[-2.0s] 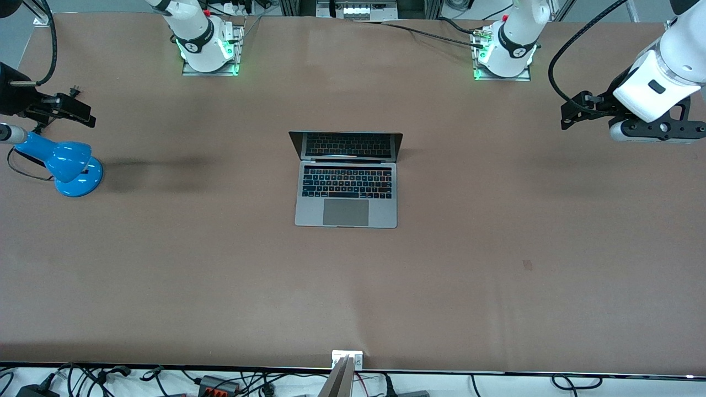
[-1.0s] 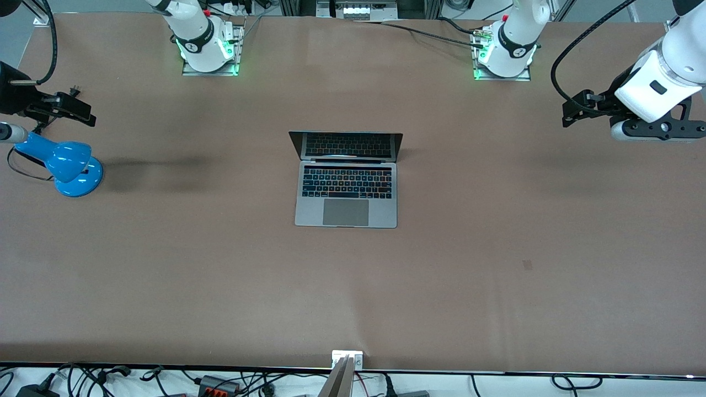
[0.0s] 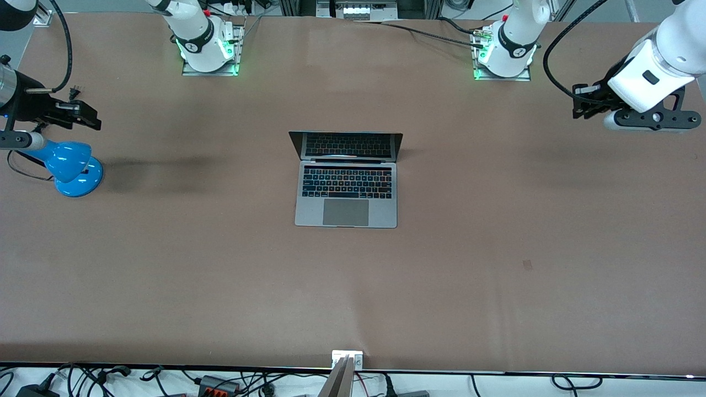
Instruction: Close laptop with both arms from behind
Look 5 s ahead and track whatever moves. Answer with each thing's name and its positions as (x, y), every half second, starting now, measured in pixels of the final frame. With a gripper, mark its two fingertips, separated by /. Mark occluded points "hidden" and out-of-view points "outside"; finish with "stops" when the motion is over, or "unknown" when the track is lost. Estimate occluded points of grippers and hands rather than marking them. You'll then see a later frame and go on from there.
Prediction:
robot's left gripper: (573, 115)/(585, 115) (564, 103)/(564, 103) (518, 100)/(519, 100) (471, 109)/(471, 109) (431, 113)/(431, 113) (409, 115)/(409, 115) (399, 118)/(399, 118) (394, 129)/(394, 129) (391, 135)/(391, 135) (391, 144)/(391, 144) (390, 156)/(390, 156)
robot's right gripper: (71, 125)/(99, 126) (89, 123)/(90, 123) (99, 114)/(99, 114) (158, 110)/(158, 110) (238, 113)/(239, 113) (295, 106)/(295, 106) (311, 118)/(311, 118) (308, 126)/(309, 126) (308, 137)/(308, 137) (308, 147)/(308, 147) (307, 160)/(307, 160)

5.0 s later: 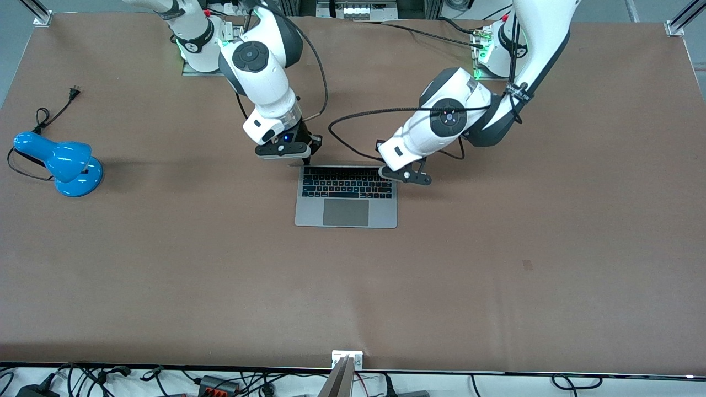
robot's left gripper: (389, 157)/(390, 157) (388, 168)/(388, 168) (388, 179)/(388, 179) (386, 188)/(386, 188) (384, 195)/(384, 195) (382, 198)/(382, 198) (382, 199)/(382, 199) (388, 204)/(388, 204) (438, 201)/(438, 201) (484, 185)/(485, 185) (549, 141)/(555, 141)
robot's right gripper: (307, 161)/(307, 161) (310, 175)/(310, 175) (311, 187)/(312, 187) (312, 197)/(312, 197) (312, 203)/(312, 203) (313, 203)/(313, 203) (313, 204)/(313, 204) (312, 204)/(312, 204) (301, 186)/(301, 186) (248, 160)/(259, 159) (145, 129)/(186, 124)

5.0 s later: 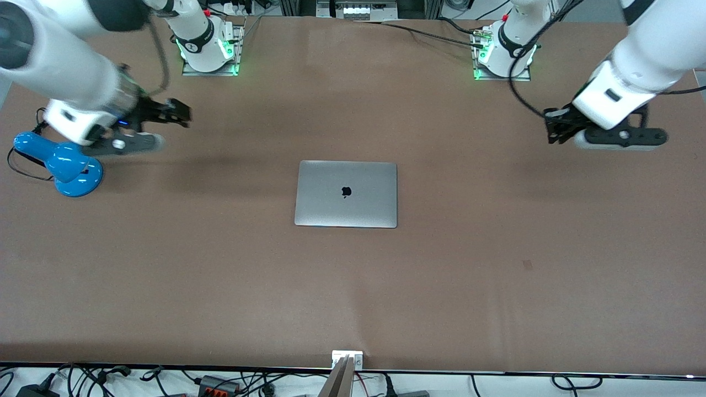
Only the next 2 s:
robot's left gripper: (551, 140)/(559, 140) (544, 137)/(574, 137) (545, 134)/(586, 133) (547, 130)/(588, 131) (563, 130)/(603, 130)
robot's right gripper: (139, 127)/(181, 123) (69, 114)/(112, 113) (38, 131)/(82, 128) (48, 125)/(92, 121) (44, 126)/(88, 123)

